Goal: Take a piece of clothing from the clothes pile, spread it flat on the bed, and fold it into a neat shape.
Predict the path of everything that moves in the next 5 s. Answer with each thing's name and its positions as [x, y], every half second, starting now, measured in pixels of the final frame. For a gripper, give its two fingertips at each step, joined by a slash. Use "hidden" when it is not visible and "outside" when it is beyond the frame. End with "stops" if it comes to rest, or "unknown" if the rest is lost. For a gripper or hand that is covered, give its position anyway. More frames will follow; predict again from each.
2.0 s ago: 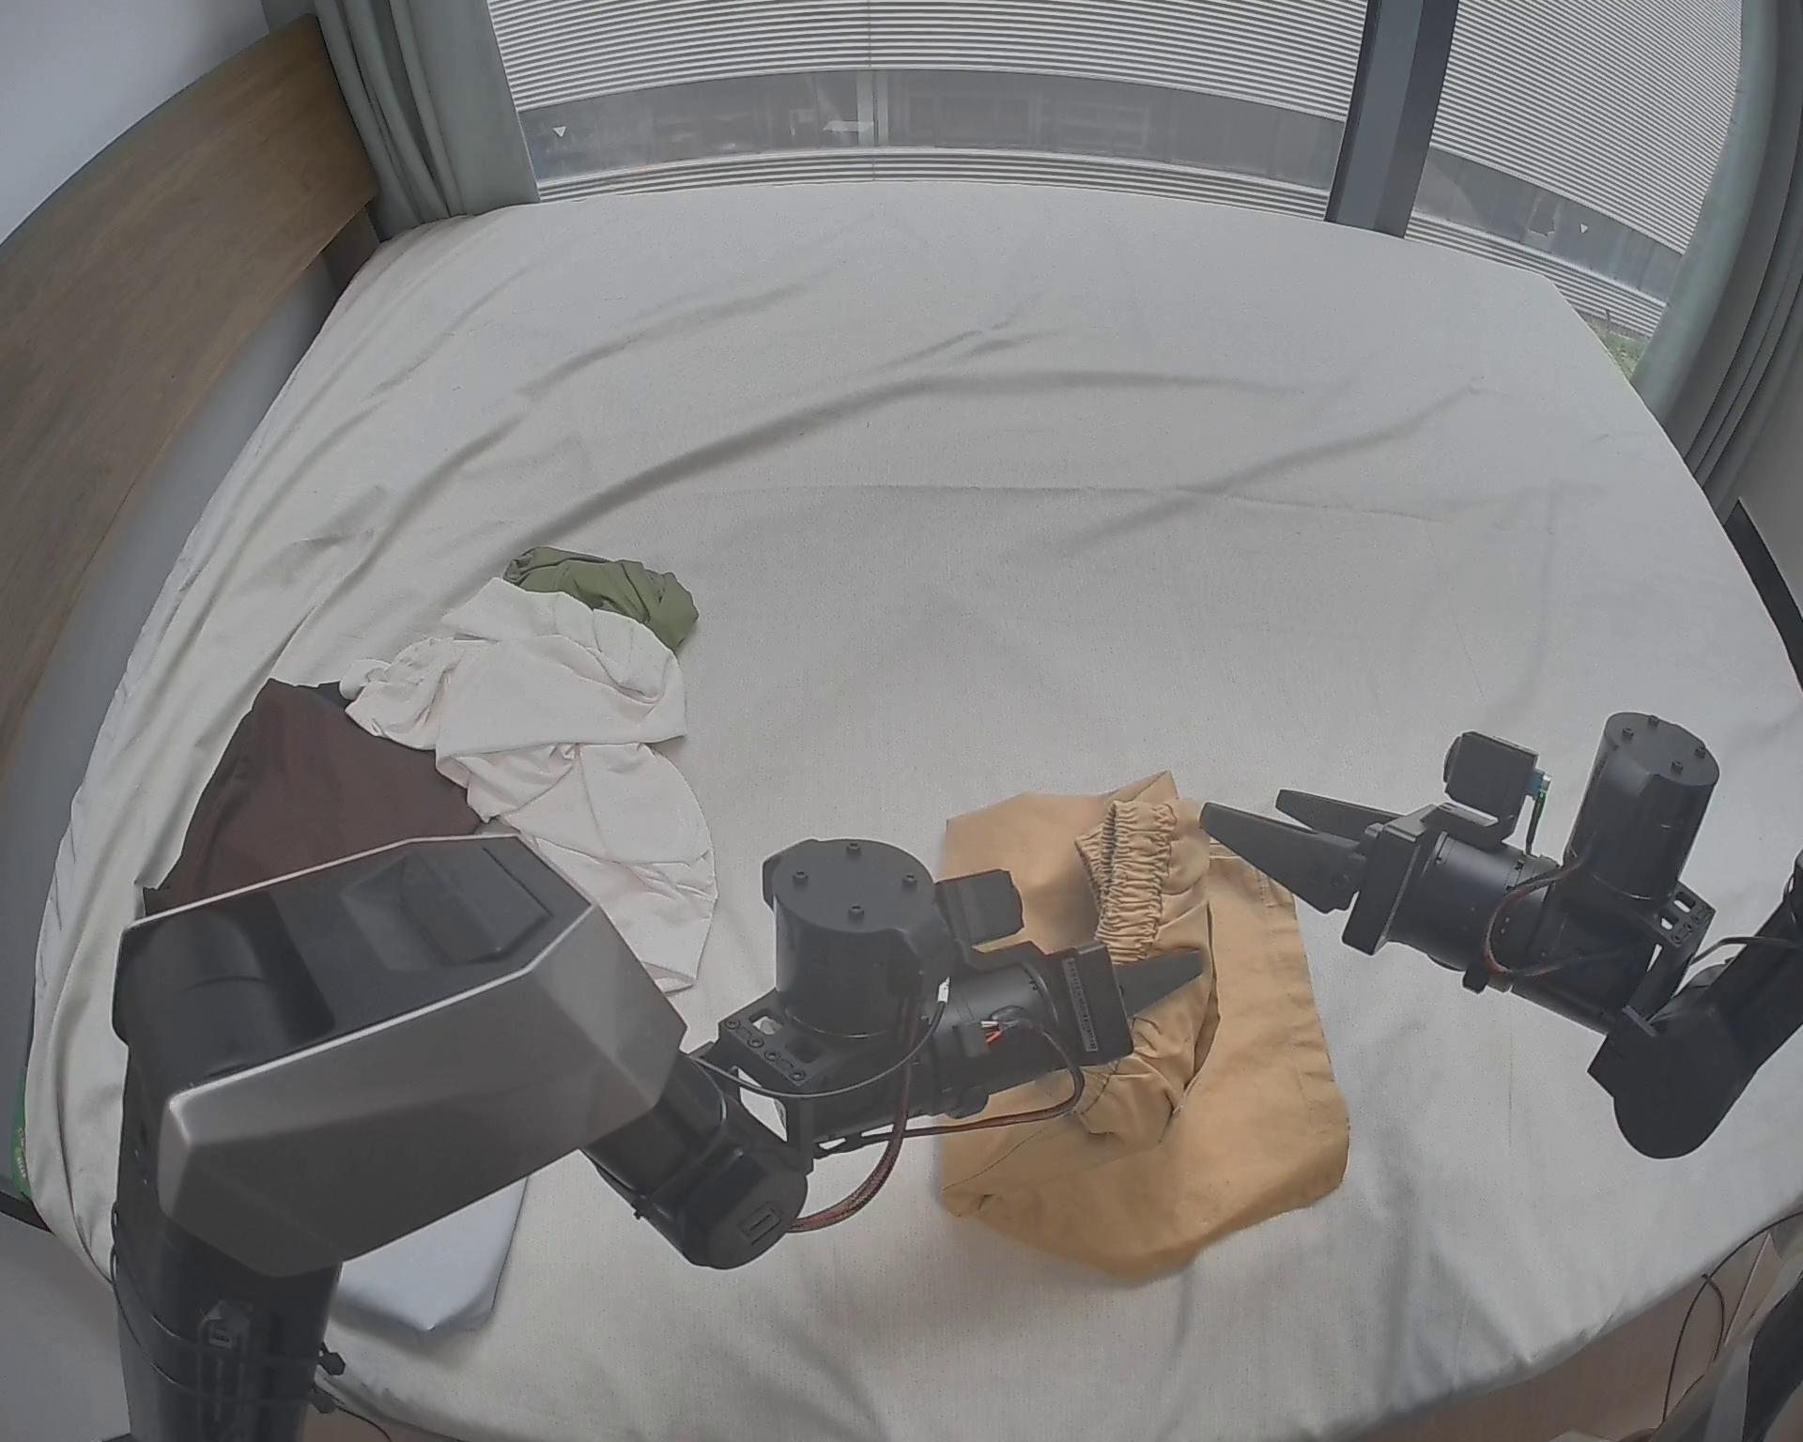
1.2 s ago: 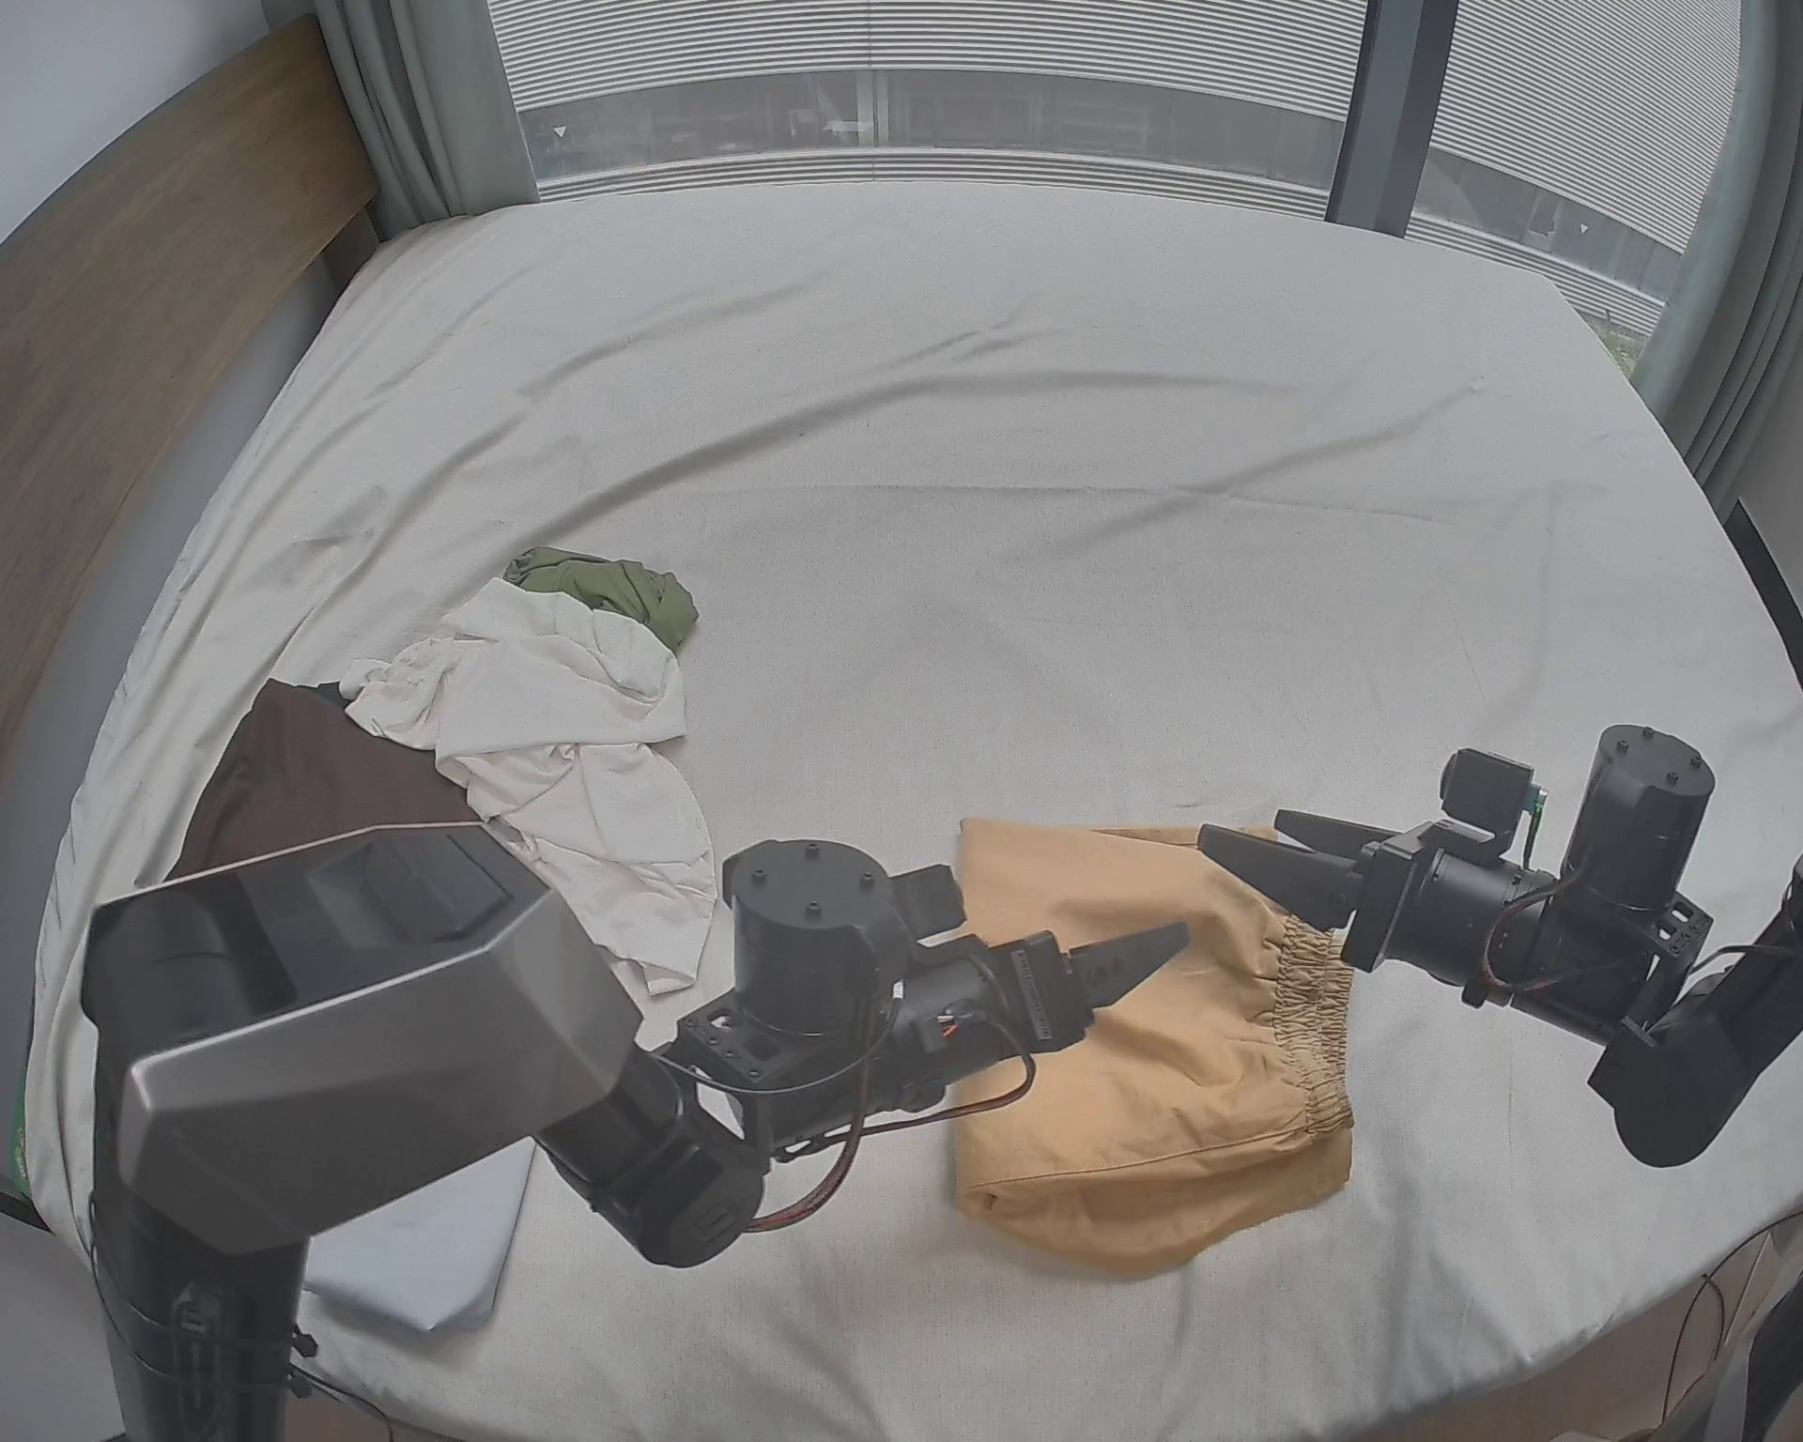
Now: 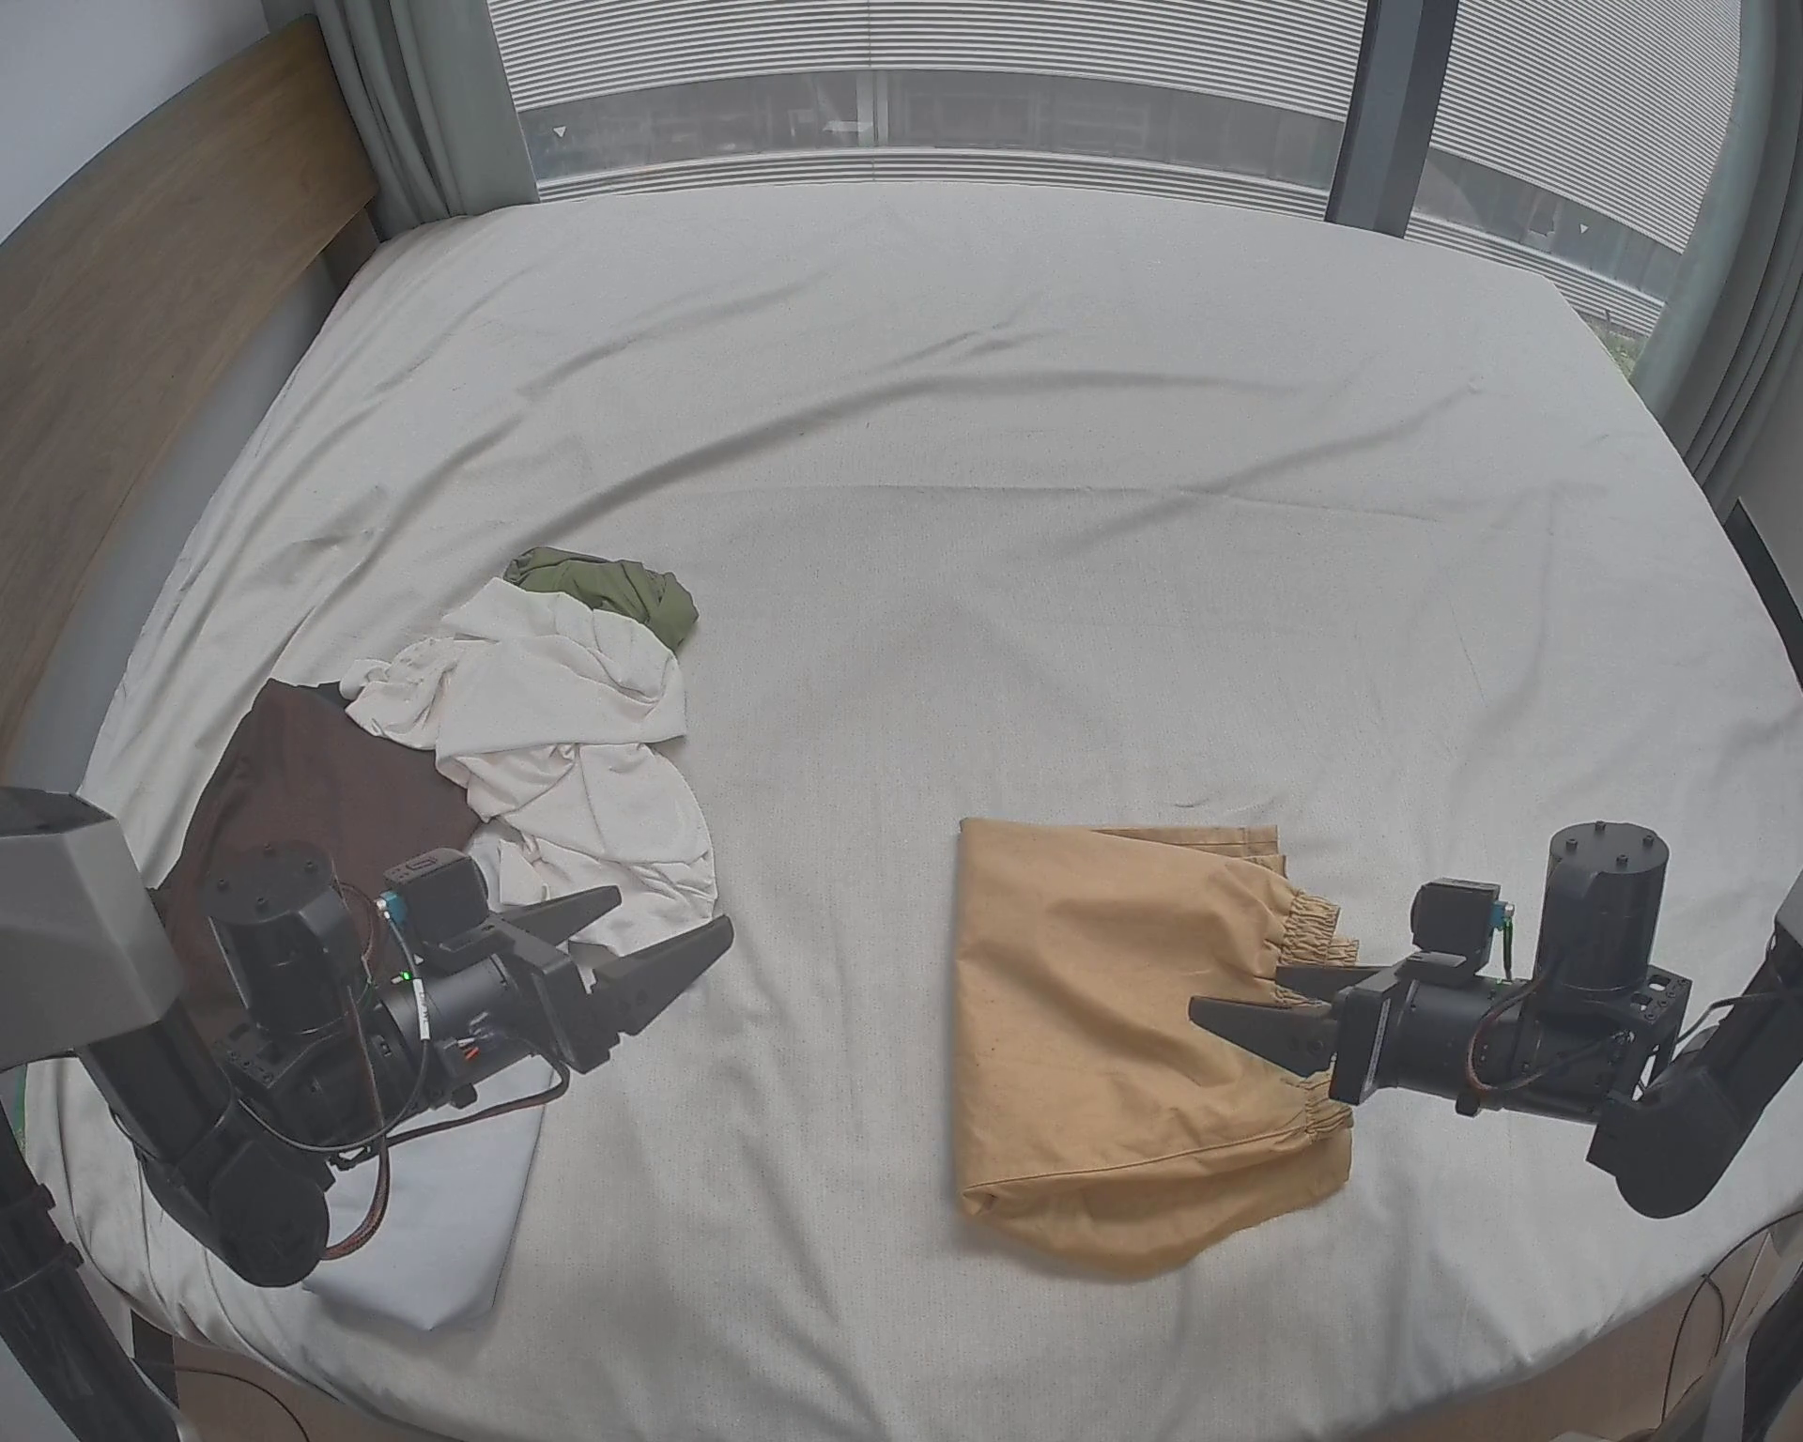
tan shorts: [1141, 1037] [1141, 1037] [1141, 1037] [1141, 1037] [1136, 1037] [1131, 1037] [1118, 1029] [1104, 1019] [1100, 976] [1087, 901] [1069, 782]
robot's left gripper: [616, 900]/[724, 937] [631, 935]/[739, 975] [654, 951]/[762, 995] [655, 948]/[764, 993] [655, 945]/[764, 989] [655, 945]/[764, 990] [652, 943]/[761, 987] [602, 923]/[715, 980] stops
robot's right gripper: [1204, 1001]/[1289, 971] [1286, 1030]/[1372, 1004] [1286, 1079]/[1373, 1058] [1243, 1114]/[1329, 1096] [1172, 1084]/[1252, 1076] [1195, 1100]/[1216, 1097] [1192, 1095]/[1210, 1092] [1155, 1041]/[1172, 1034] [1161, 942]/[1178, 936] [1143, 822]/[1160, 820] [1135, 662]/[1153, 666]

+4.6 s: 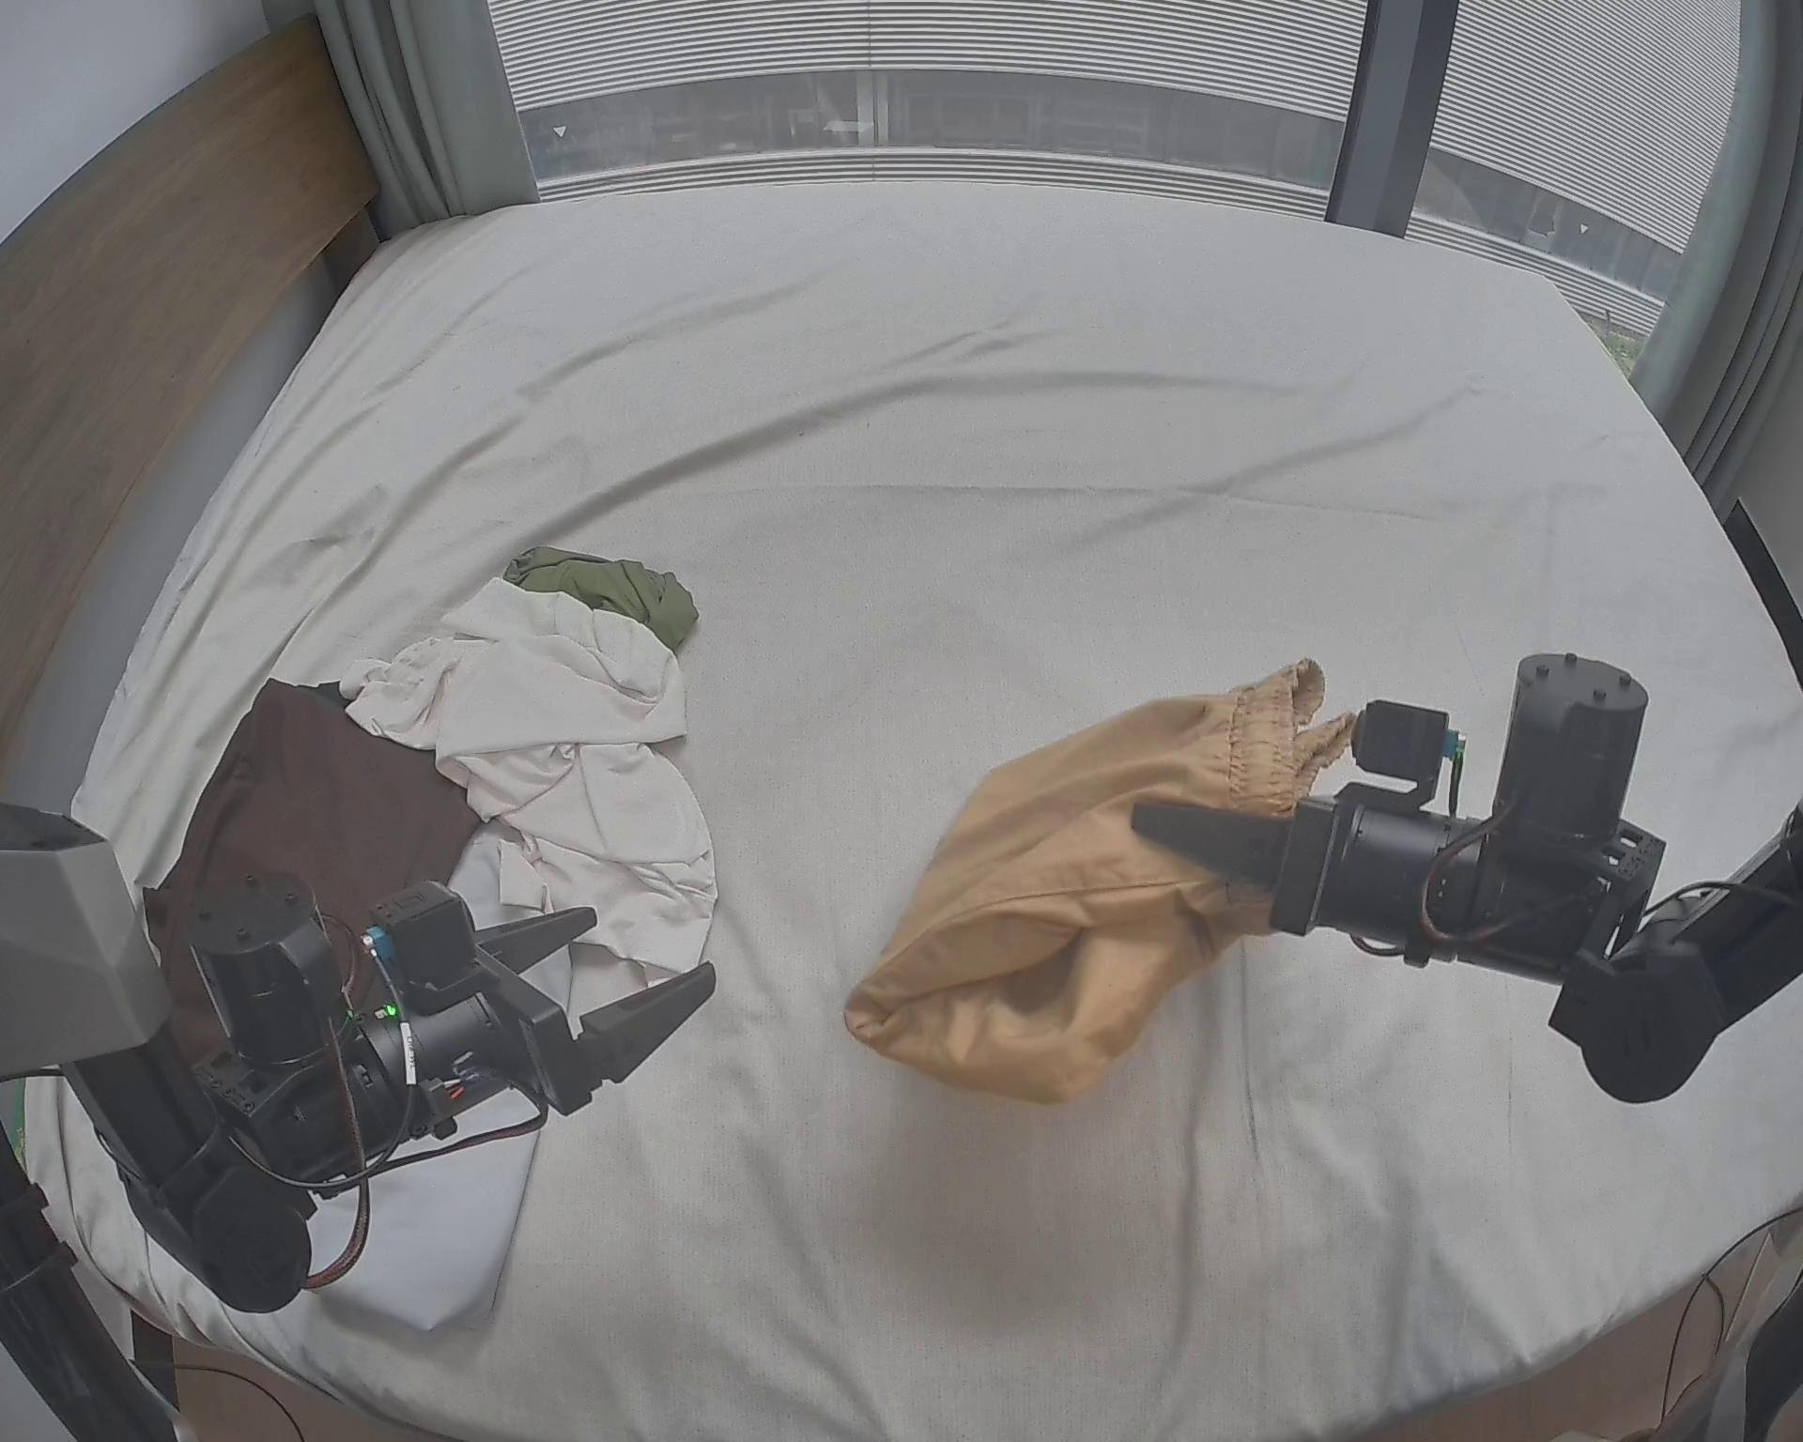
tan shorts: [1085, 884] [1065, 756] [1045, 628] [1016, 598] [986, 567] [980, 613] [987, 691] [992, 697] [1002, 704] stops
robot's left gripper: [594, 914]/[707, 973] [597, 918]/[711, 978] [602, 925]/[715, 984] [603, 931]/[715, 990] [600, 936]/[712, 994] [599, 941]/[711, 999] [602, 942]/[713, 1001] [604, 945]/[716, 1004] [604, 946]/[716, 1005] [618, 960]/[721, 1010] [551, 1025]/[656, 1122]
robot's right gripper: [1139, 785]/[1156, 784] [1133, 636]/[1151, 641] [1093, 520]/[1111, 528] [1058, 451]/[1077, 461] [1022, 399]/[1041, 410] [1026, 688]/[1045, 696] [1053, 637]/[1072, 645] [1021, 639]/[1107, 668] [1060, 741]/[1151, 763] [1186, 761]/[1279, 774] [1493, 836]/[1535, 801]

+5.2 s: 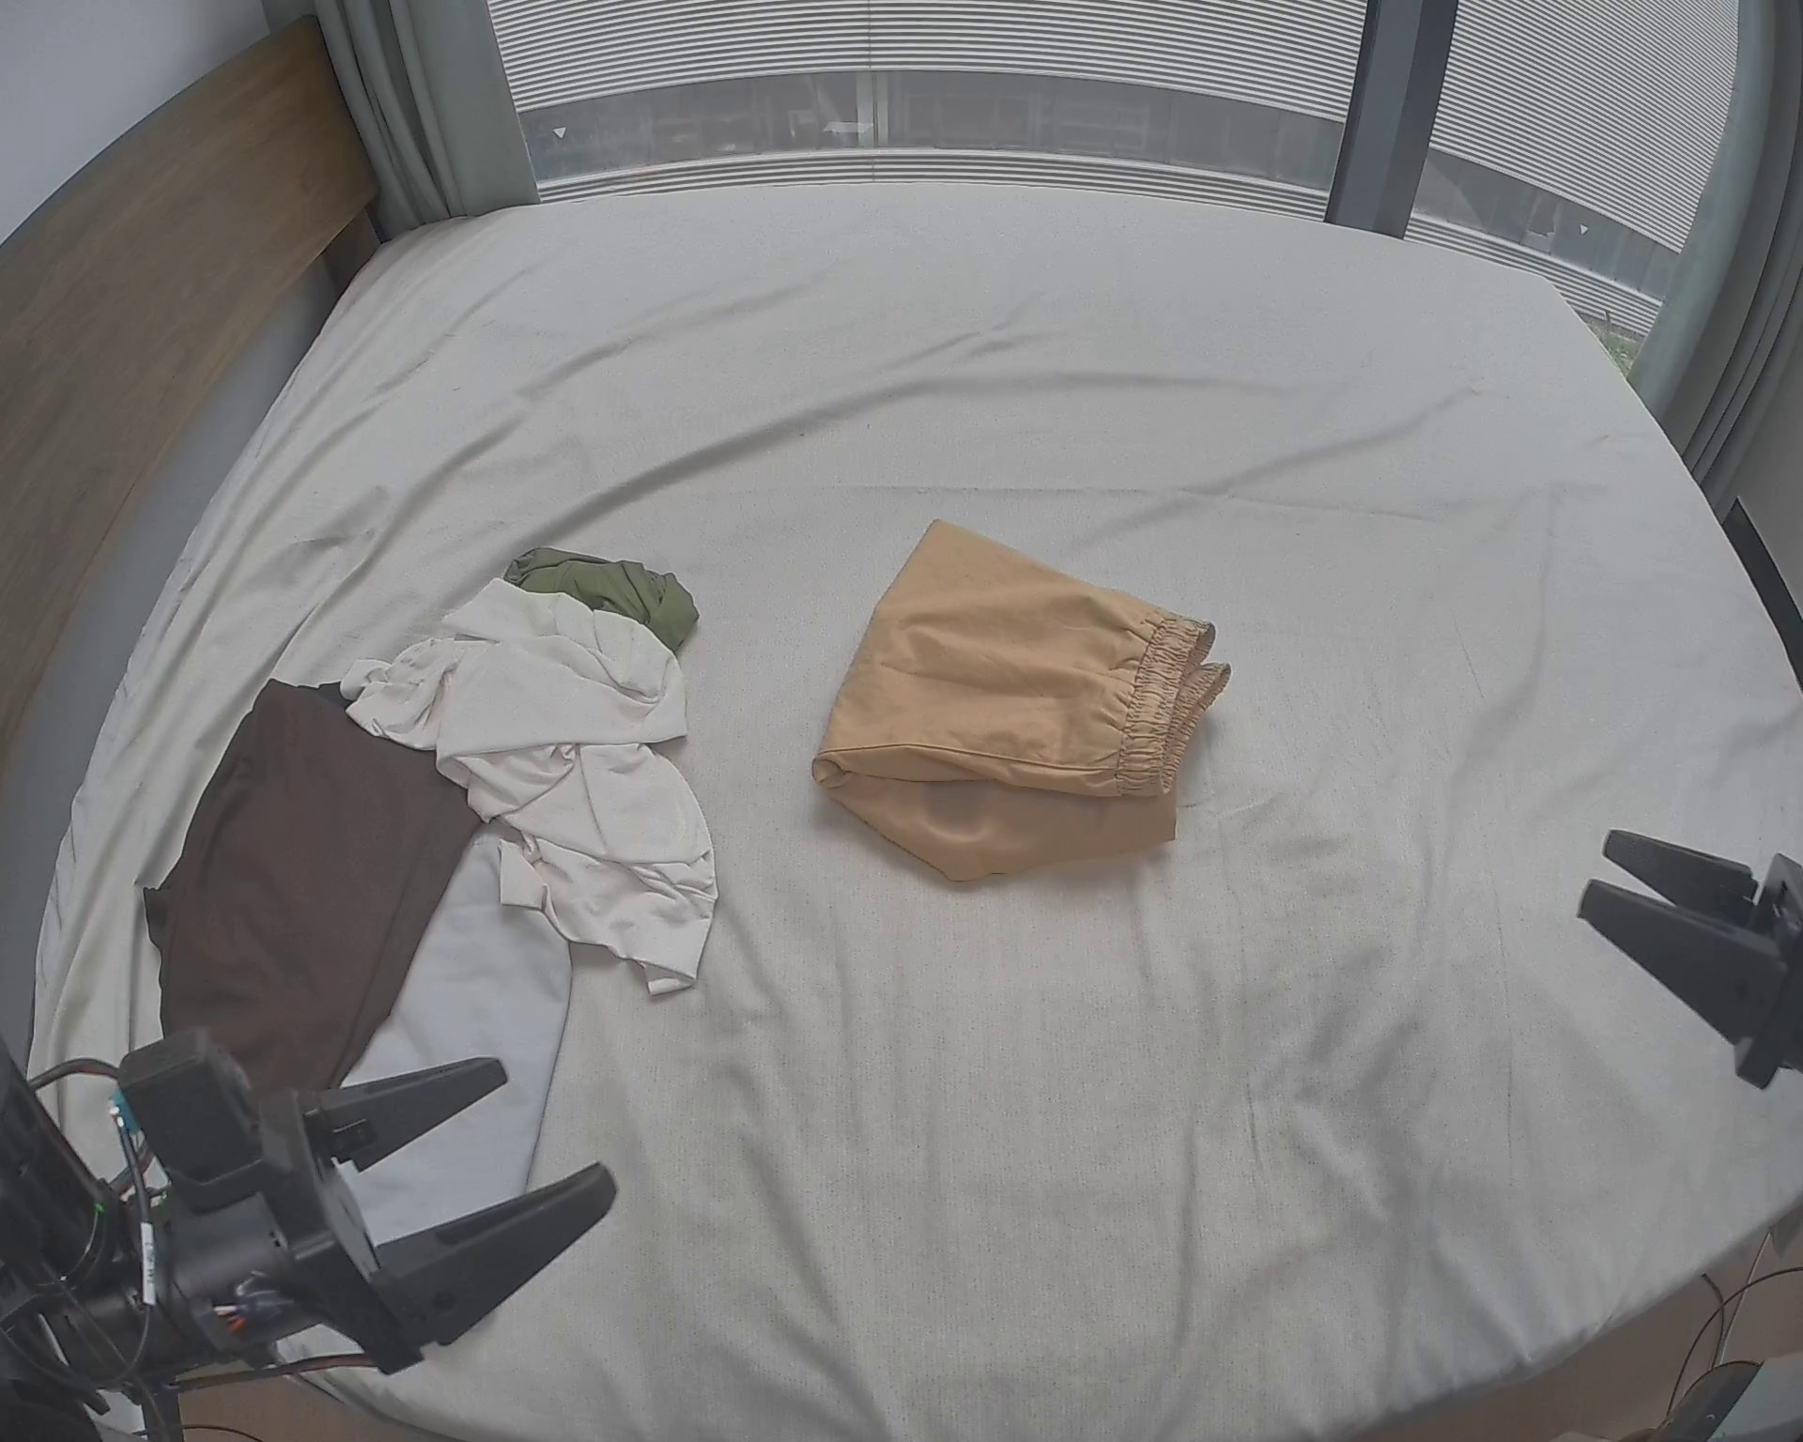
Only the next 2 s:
robot's left gripper: [483, 1077]/[588, 1193] [237, 1150]/[325, 1244] [148, 1223]/[260, 1325] [71, 1200]/[192, 1263] [86, 1212]/[212, 1284]
robot's right gripper: [1618, 889]/[1637, 835] [1769, 997]/[1780, 924] [1703, 1182]/[1786, 1120] [1713, 1187]/[1801, 1134] [1711, 1191]/[1800, 1135]

